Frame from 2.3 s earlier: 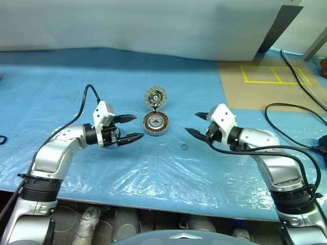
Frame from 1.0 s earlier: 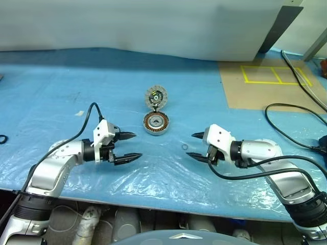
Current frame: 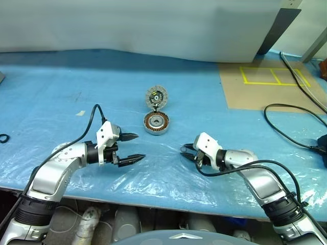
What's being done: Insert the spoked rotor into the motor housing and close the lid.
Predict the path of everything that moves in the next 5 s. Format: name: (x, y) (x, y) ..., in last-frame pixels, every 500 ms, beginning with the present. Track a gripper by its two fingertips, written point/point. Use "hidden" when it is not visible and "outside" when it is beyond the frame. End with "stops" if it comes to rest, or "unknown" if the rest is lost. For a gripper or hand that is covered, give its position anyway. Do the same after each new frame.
small metal ring: (183, 149) (176, 133) (164, 119) (155, 119) stops
right gripper: (183, 145)/(179, 153) (176, 130)/(173, 136) (164, 116)/(162, 122) (155, 116)/(153, 121) (154, 117)/(152, 122) (155, 118)/(152, 122) (156, 116)/(152, 124) (155, 115)/(151, 123) (154, 117)/(151, 120) (150, 117)/(148, 120) (149, 118)/(147, 120)

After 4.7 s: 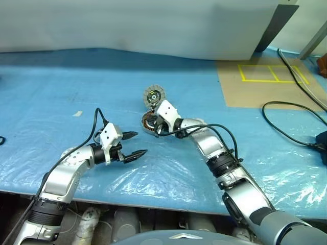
spoked rotor: (107, 135) (107, 135) (107, 135) (107, 135) (107, 135) (107, 135) (109, 135) (112, 134) (114, 133) (115, 133) (118, 130)
left gripper: (138, 133)/(148, 150) (140, 133)/(149, 150) (140, 133)/(149, 150) (134, 132)/(143, 149) (113, 128)/(121, 145) (110, 117)/(113, 136) (110, 124)/(111, 144) (111, 127)/(112, 146) (112, 128)/(113, 145) (112, 128)/(114, 145) (115, 125)/(118, 142)
right gripper: (148, 117)/(146, 119) (150, 118)/(148, 121) (151, 119)/(149, 122) (150, 118)/(148, 120) (151, 115)/(149, 117) (166, 123)/(164, 125) (177, 129)/(176, 131) (180, 129)/(179, 132) stops

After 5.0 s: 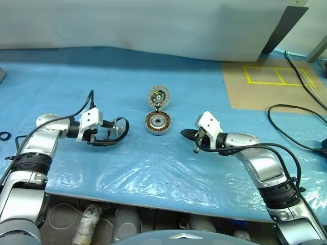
spoked rotor: (118, 130) (148, 119) (156, 116) (156, 116) (159, 116) (158, 116) (158, 117) (159, 117) (159, 118) (156, 114) (155, 116)
motor housing with copper coils: (157, 124) (157, 124) (157, 124) (157, 124) (157, 124) (157, 124) (157, 123) (157, 123) (156, 122) (150, 118) (149, 120)
round motor lid: (158, 96) (158, 96) (158, 96) (158, 96) (158, 96) (157, 96) (157, 96) (158, 96) (156, 95) (153, 91) (153, 94)
left gripper: (115, 125)/(118, 142) (145, 115)/(147, 132) (153, 113)/(155, 129) (154, 112)/(156, 129) (151, 110)/(154, 129) (140, 108)/(144, 128) (126, 116)/(133, 133) (123, 122)/(131, 140) (124, 125)/(132, 142) stops
right gripper: (181, 131)/(180, 133) (182, 126)/(180, 128) (183, 128)/(182, 130) (184, 129)/(183, 131) (183, 128)/(182, 130) (175, 118)/(174, 123) (162, 99)/(161, 116) (157, 101)/(162, 118) (157, 109)/(165, 122) (157, 107)/(161, 117) (157, 110)/(161, 120)

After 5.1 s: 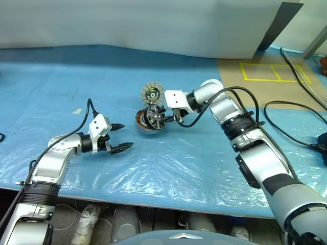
spoked rotor: (155, 117) (161, 127) (163, 132) (163, 131) (163, 131) (162, 133) (161, 133) (157, 129) (153, 130) (155, 140) (155, 143)
motor housing with copper coils: (149, 120) (156, 131) (157, 136) (157, 136) (157, 136) (156, 138) (154, 141) (151, 146) (153, 148) stops
round motor lid: (153, 94) (156, 103) (156, 107) (156, 107) (156, 107) (156, 109) (154, 112) (151, 117) (148, 118) stops
left gripper: (125, 126)/(134, 143) (126, 125)/(135, 143) (127, 125)/(135, 142) (127, 125)/(135, 143) (127, 126)/(135, 143) (127, 126)/(135, 143) (127, 126)/(135, 143) (127, 125)/(136, 143) (129, 125)/(137, 142) (128, 131)/(136, 149) (128, 130)/(135, 149)
right gripper: (157, 111)/(161, 121) (162, 117)/(169, 133) (162, 118)/(172, 141) (163, 120)/(171, 140) (163, 121)/(171, 139) (164, 126)/(169, 138) (164, 127)/(166, 136) (162, 124)/(164, 134) (158, 124)/(161, 135) (159, 133)/(162, 144) (158, 134)/(162, 147)

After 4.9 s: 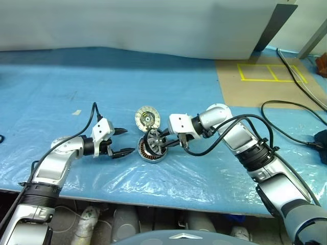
spoked rotor: (155, 142) (153, 146) (153, 146) (153, 146) (153, 146) (155, 147) (159, 148) (161, 149) (167, 152) stops
motor housing with copper coils: (153, 149) (153, 149) (153, 149) (153, 149) (153, 149) (155, 150) (159, 150) (161, 150) (167, 154) stops
round motor lid: (148, 118) (148, 118) (148, 118) (148, 119) (148, 119) (151, 120) (155, 120) (165, 120) (186, 130) (186, 130) (183, 129)
left gripper: (128, 131)/(135, 149) (128, 129)/(135, 148) (126, 128)/(134, 145) (124, 125)/(133, 141) (124, 119)/(134, 133) (132, 112)/(136, 114) (149, 108)/(152, 110) (161, 114)/(163, 117) (172, 125)/(173, 130) (164, 120)/(166, 124) (159, 120)/(161, 124)
right gripper: (159, 135)/(161, 145) (155, 131)/(163, 153) (150, 128)/(152, 136) (151, 140)/(149, 149) (152, 132)/(152, 139) (163, 119)/(163, 121) (176, 122)/(175, 125) (184, 124)/(183, 126) (185, 124)/(184, 127) (203, 135)/(201, 137) (202, 130)/(201, 132)

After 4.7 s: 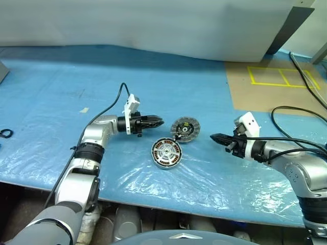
motor housing with copper coils: (167, 154) (167, 153) (166, 153) (166, 153) (166, 153) (166, 153) (166, 153) (166, 152) (165, 149) (164, 143) (163, 141)
round motor lid: (186, 130) (181, 129) (177, 129) (174, 139) (169, 152) (169, 152) (169, 152) (169, 151) (166, 147) (165, 141) (162, 138)
left gripper: (162, 119)/(164, 122) (157, 121)/(159, 125) (151, 124)/(153, 128) (147, 121)/(149, 124) (141, 120)/(144, 123) (137, 127)/(139, 131) (132, 140)/(134, 146) (134, 146)/(136, 152) (135, 147)/(137, 153) stops
right gripper: (211, 135)/(210, 137) (196, 127)/(195, 129) (182, 118)/(180, 121) (172, 126)/(170, 128) (165, 131)/(164, 133) (169, 127)/(166, 137) (170, 136)/(165, 160) (169, 139)/(164, 158) (168, 136)/(161, 153) (167, 131)/(159, 146) (164, 128)/(156, 144)

